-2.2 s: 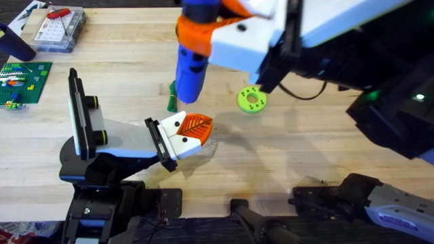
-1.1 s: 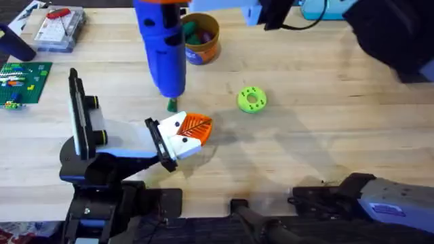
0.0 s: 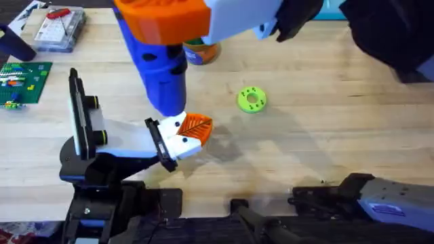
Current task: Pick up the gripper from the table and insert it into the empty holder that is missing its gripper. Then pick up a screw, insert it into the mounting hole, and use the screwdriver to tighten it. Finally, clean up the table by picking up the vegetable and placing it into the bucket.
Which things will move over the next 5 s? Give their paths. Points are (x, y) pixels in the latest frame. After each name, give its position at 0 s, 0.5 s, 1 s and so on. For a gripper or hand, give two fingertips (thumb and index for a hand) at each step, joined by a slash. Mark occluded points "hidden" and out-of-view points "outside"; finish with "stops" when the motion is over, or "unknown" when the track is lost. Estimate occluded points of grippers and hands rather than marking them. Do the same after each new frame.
blue electric screwdriver: (151, 38) (151, 41) (150, 46) (146, 46) (149, 53) (150, 58) (149, 59) (149, 60) stops
robot's right gripper: outside outside (115, 36)/(112, 30) (114, 39)/(111, 33) (123, 53)/(121, 48) (126, 64)/(124, 60) (124, 58)/(122, 54) (124, 59)/(123, 55) stops

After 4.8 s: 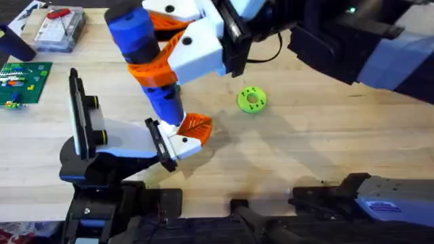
blue electric screwdriver: (148, 62) (149, 63) (145, 58) (162, 35) (229, 16) (273, 28) (307, 47) (318, 58) (313, 64) (309, 70) (309, 71)
robot's left gripper: (215, 123)/(215, 123) (215, 123)/(215, 123) (215, 123)/(215, 123) (215, 122)/(215, 122) (215, 122)/(215, 122) (215, 122)/(215, 122) (215, 122)/(215, 122) (215, 122)/(215, 122) (215, 122)/(215, 122) (204, 103)/(224, 135) (177, 81)/(208, 100)
robot's right gripper: (124, 61)/(123, 57) (124, 61)/(123, 58) (124, 61)/(123, 57) outside outside (271, 11)/(272, 9) (295, 36)/(296, 35) (293, 64)/(293, 63) (291, 71)/(291, 71) (291, 71)/(306, 45) (312, 19)/outside

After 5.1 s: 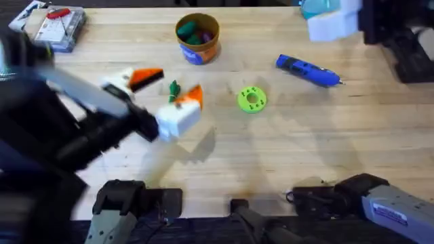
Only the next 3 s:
human hand: outside outside outside outside outside (299, 189)/(302, 171) (296, 75)/(311, 62)
robot's left gripper: (168, 76)/(202, 90) (144, 68)/(180, 68) (155, 83)/(184, 85) stops
robot's right gripper: (316, 24)/(366, 3) (315, 80)/(358, 72) (313, 97)/(354, 90) stops

